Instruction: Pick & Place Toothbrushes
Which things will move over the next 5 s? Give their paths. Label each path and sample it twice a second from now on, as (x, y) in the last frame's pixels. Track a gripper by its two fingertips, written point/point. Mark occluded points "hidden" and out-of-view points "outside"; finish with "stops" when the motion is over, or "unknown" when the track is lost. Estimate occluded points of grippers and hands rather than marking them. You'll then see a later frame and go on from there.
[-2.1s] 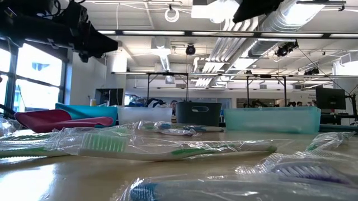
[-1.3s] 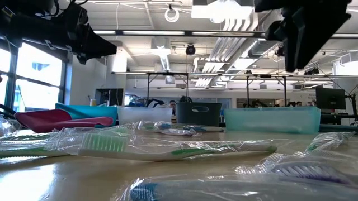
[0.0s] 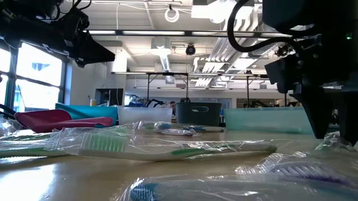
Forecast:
wrapped green toothbrush: (332, 145) (331, 147) (315, 132) (298, 118) (265, 92) (213, 55) (191, 39) (183, 41) (183, 60) (189, 81) (194, 96)
wrapped green and white toothbrush: (172, 149) (172, 149) (167, 149) (162, 150) (159, 150) stops
robot's left gripper: (115, 58)/(115, 56) (114, 60)/(114, 57) (114, 60)/(114, 58) (114, 60)/(114, 58) (114, 60)/(114, 58) (114, 60)/(114, 58) (113, 62)/(114, 60) (112, 65)/(112, 63) (111, 68)/(111, 66) stops
robot's right gripper: (344, 145)/(320, 137) (343, 146)/(329, 142) (341, 145)/(339, 144) (329, 136)/(328, 136) (277, 98)/(277, 98) (219, 57)/(220, 57) (195, 44)/(195, 44) (190, 47)/(190, 47) (187, 68)/(187, 68) (196, 88)/(196, 88) (199, 101)/(199, 101)

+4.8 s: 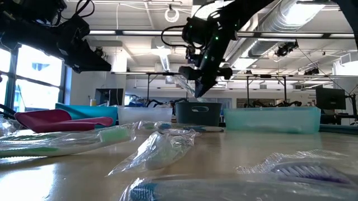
wrapped green toothbrush: (192, 90) (196, 104) hidden hidden hidden hidden hidden hidden hidden hidden hidden
robot's left gripper: (111, 69)/(111, 67) (110, 69)/(110, 67) (110, 69)/(110, 67) (110, 69)/(110, 67) (110, 69)/(110, 67) (110, 69)/(110, 68) (110, 70)/(110, 68) (107, 75)/(107, 74) (106, 78)/(106, 76) (104, 80)/(104, 78) (104, 80)/(104, 78)
robot's right gripper: (198, 97)/(198, 97) (201, 106)/(201, 106) (199, 107)/(204, 107) (196, 89)/(200, 90) (187, 81)/(189, 82) (181, 72)/(183, 72) (205, 54)/(206, 55) (238, 27)/(238, 29) outside outside outside

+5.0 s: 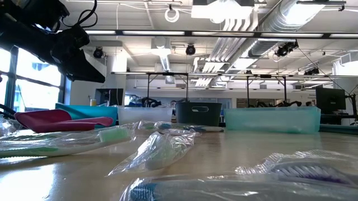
wrapped purple toothbrush: (319, 170) (319, 170) (319, 170) (319, 170) (318, 167) (317, 163) (311, 133) (299, 66) (299, 29) (288, 10) (256, 43)
robot's left gripper: (104, 80)/(104, 78) (104, 80)/(104, 78) (104, 80)/(104, 78) (104, 80)/(104, 79) (104, 80)/(104, 79) (104, 80)/(104, 79) (104, 80)/(104, 78) (105, 79)/(105, 78) (105, 78)/(105, 76) (108, 74)/(108, 72) (110, 70)/(111, 68)
robot's right gripper: outside outside outside outside outside outside outside outside (339, 17)/(338, 18) (318, 20)/(317, 20) (282, 56)/(281, 56)

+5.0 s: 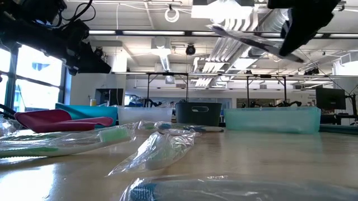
wrapped purple toothbrush: (256, 43) (218, 44) (208, 46) (197, 48) (189, 49) (189, 48) (189, 47) (189, 47) (189, 47) (189, 47) (190, 45)
robot's left gripper: (110, 70)/(111, 68) (113, 64)/(114, 61) (122, 56)/(123, 53) (144, 49)/(143, 46) (166, 44)/(166, 40) (174, 32)/(173, 29) (173, 43)/(173, 39) (173, 49)/(172, 42) (173, 49)/(172, 41) (173, 47)/(172, 38) (180, 41)/(180, 32)
robot's right gripper: (282, 56)/(281, 56) (235, 64)/(235, 65) (220, 68)/(220, 68) (206, 81)/(206, 82) (198, 70)/(198, 70) (198, 68)/(198, 69) stops

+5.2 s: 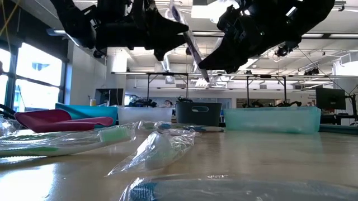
wrapped purple toothbrush: (190, 44) (190, 47) (190, 47) (190, 48) (189, 51) (185, 56) (170, 52) (159, 72) (151, 90) (154, 97) (152, 104)
robot's left gripper: (190, 38)/(188, 29) (191, 35)/(189, 27) (190, 33)/(190, 31) (189, 36)/(189, 35) (189, 38)/(189, 38) (186, 45)/(186, 44) (173, 40)/(173, 40) (153, 58)/(154, 58) (155, 81)/(156, 81) (156, 92)/(157, 92) (152, 100)/(155, 100)
robot's right gripper: (199, 67)/(199, 67) (200, 69)/(200, 70) (200, 69)/(200, 70) (200, 67)/(199, 70) (204, 64)/(203, 70) (221, 60)/(219, 66) stops

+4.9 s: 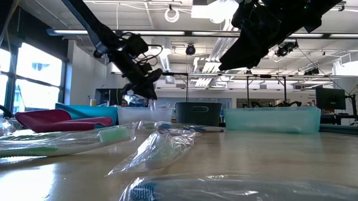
wrapped purple toothbrush: (153, 103) (151, 107) (151, 109) (151, 109) (151, 109) (151, 109) (151, 109) (150, 110) hidden hidden hidden
robot's left gripper: (153, 99)/(155, 99) (146, 102)/(153, 101) (132, 105)/(139, 107) (146, 84)/(151, 84) (157, 78)/(157, 78) (160, 84)/(160, 84) (155, 97)/(155, 97) (147, 102)/(147, 102) (145, 102)/(145, 102) (151, 101)/(151, 101) (151, 85)/(151, 85)
robot's right gripper: (220, 62)/(219, 69) (220, 62)/(219, 69) (220, 62)/(219, 69) (220, 62)/(220, 69) (221, 63)/(220, 69) (221, 63)/(220, 69) (221, 63)/(220, 69) (221, 63)/(220, 69) (221, 63)/(220, 69) (225, 69)/(224, 75) (224, 68)/(224, 74)

